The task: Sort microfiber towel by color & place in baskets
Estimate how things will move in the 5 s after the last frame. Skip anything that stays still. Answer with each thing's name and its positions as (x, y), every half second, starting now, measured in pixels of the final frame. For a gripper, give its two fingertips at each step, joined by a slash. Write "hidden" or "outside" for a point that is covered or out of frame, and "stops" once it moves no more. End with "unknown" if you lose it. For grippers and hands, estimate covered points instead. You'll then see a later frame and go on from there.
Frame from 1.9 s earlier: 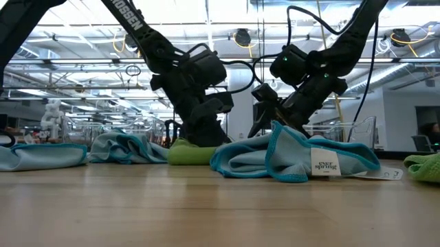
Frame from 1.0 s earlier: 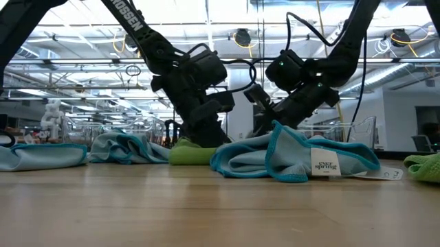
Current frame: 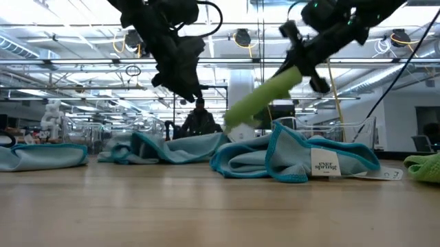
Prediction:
folded green towel: (263, 99) (264, 90) (265, 80) (286, 84) (297, 98) (298, 103) (296, 104) (295, 106) (308, 115) (322, 124) (331, 129)
robot's left gripper: (194, 101)/(201, 96) (191, 109)/(197, 106) (168, 157)/(172, 156) (144, 135)/(146, 134) (146, 123)/(149, 121) (148, 121)/(151, 119) (148, 121)/(152, 119) (149, 121)/(153, 119) (151, 120)/(154, 118) stops
robot's right gripper: (273, 79)/(273, 79) (272, 51)/(272, 51) (272, 48)/(272, 48) (291, 56)/(291, 56) (298, 70)/(298, 70) (296, 85)/(296, 86) (302, 97)/(302, 97) (295, 89)/(295, 89) (301, 104)/(301, 104) (323, 117)/(323, 117) (332, 120)/(337, 121)

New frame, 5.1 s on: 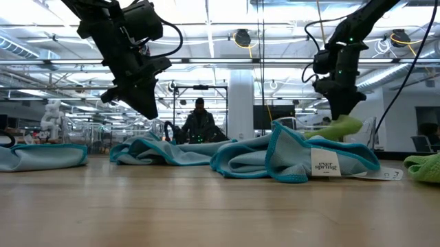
folded green towel: (333, 130) (337, 138) stops
loose green towel: (434, 168) (434, 168) (434, 168) (434, 168) (434, 168) (434, 168) (434, 168) (434, 168) (434, 168) (435, 154) (436, 137)
robot's left gripper: (154, 119)/(157, 117) (154, 119)/(157, 117) (155, 118)/(158, 115) (155, 118)/(158, 115) (157, 117)/(160, 115) (157, 116)/(160, 114) (155, 114)/(156, 111) (137, 115)/(138, 112) (148, 81)/(151, 74) (176, 44)/(180, 37) (260, 16)/(265, 8)
robot's right gripper: (335, 120)/(341, 122) (327, 106)/(336, 108) (339, 127)/(340, 127) (351, 145)/(352, 145) (337, 114)/(338, 114) (358, 74)/(359, 74) (375, 58)/(376, 58) (420, 41)/(420, 46) outside outside outside

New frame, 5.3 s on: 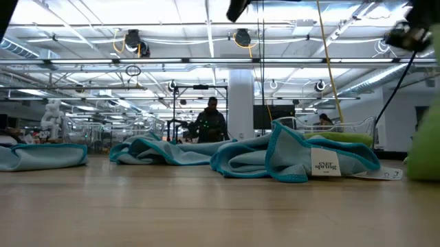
loose green towel: (436, 127) (393, 101) (325, 65) (354, 60) (333, 55) (339, 47) (341, 43) (325, 41) (321, 38) (318, 35) (335, 38)
robot's left gripper: outside outside outside outside outside outside outside (288, 30)/(309, 5) (297, 7)/outside (296, 16)/outside (292, 25)/outside

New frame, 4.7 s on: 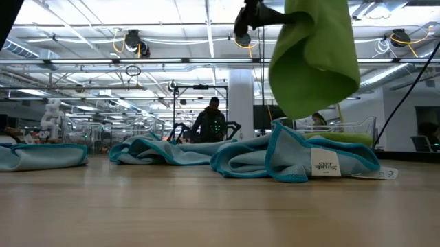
loose green towel: (316, 34) (329, 37) (323, 35) (329, 33) (289, 45) (304, 72) (307, 85) (310, 98) (315, 110) (326, 118) (330, 124)
robot's left gripper: (295, 15)/outside (296, 20)/outside (298, 8)/outside outside outside outside outside (269, 0)/outside (282, 50)/(283, 49) (273, 72)/(281, 64) (266, 72)/(286, 52)
robot's right gripper: outside outside outside outside outside outside outside outside (399, 33)/(399, 33) (424, 81)/(424, 81) (407, 102)/(407, 102)

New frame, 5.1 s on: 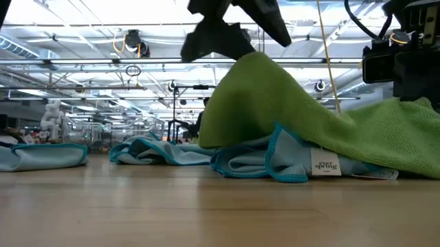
loose green towel: (330, 125) (332, 135) (335, 145) (337, 155) (337, 155) (337, 157) (337, 143) (337, 145) (337, 165) stops
robot's left gripper: (264, 67)/(286, 42) (263, 60)/(286, 31) (217, 29)/outside (264, 58)/(274, 26) (305, 71)/(322, 34) (292, 138)/(310, 122) (252, 173)/(270, 124) (286, 122)/(321, 64) (268, 49)/outside (309, 112)/(340, 74) (331, 137)/(348, 106)
robot's right gripper: (407, 102)/(407, 102) (407, 93)/(407, 93) outside outside outside outside outside outside outside outside outside

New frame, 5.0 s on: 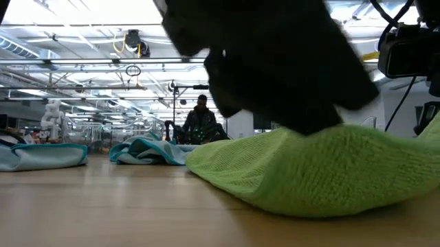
loose green towel: (337, 167) (335, 170) (333, 170) (337, 95) (331, 89) (325, 84) (320, 79) (314, 82) (308, 86) (302, 89) (287, 104)
blue towel with white tags: hidden hidden hidden (309, 162) (304, 161) (298, 161) (292, 161) (292, 161) (292, 161) (292, 161) hidden
robot's left gripper: (331, 137)/(348, 106) (330, 162)/(340, 148) (327, 156)/(328, 151) outside outside outside outside outside outside outside (196, 6)/(196, 6)
robot's right gripper: outside outside outside outside outside outside outside outside outside outside (329, 22)/(329, 22)

